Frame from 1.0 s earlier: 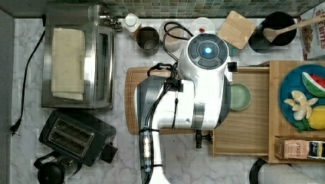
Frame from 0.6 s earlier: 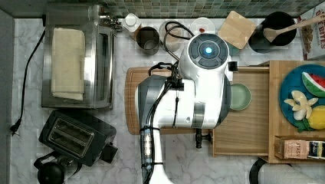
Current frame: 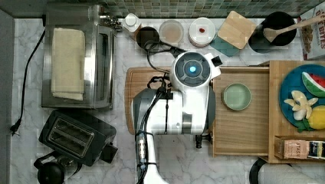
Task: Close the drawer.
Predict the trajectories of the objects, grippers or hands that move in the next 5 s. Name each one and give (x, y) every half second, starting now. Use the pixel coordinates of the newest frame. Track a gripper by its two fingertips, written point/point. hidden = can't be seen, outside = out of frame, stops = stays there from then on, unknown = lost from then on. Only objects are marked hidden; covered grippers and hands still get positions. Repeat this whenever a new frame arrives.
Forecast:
wooden drawer with black handle: (240, 110) (240, 110) (240, 110) (240, 110) (240, 110) (240, 110) (244, 110) (255, 110) (271, 110) (285, 111) (294, 111)
small green bowl: (237, 97) (237, 97) (237, 97) (237, 97) (237, 97) (237, 97) (241, 97) (252, 97) (261, 97) hidden hidden
gripper: (184, 83)/(180, 82) (180, 97)/(176, 96) (177, 93)/(173, 93) (177, 95)/(173, 95) (179, 101)/(175, 101) (188, 101)/(184, 101) (198, 100)/(194, 100) (208, 99)/(204, 100) (227, 100)/(223, 101) (245, 101)/(241, 102) (247, 100)/(243, 100)

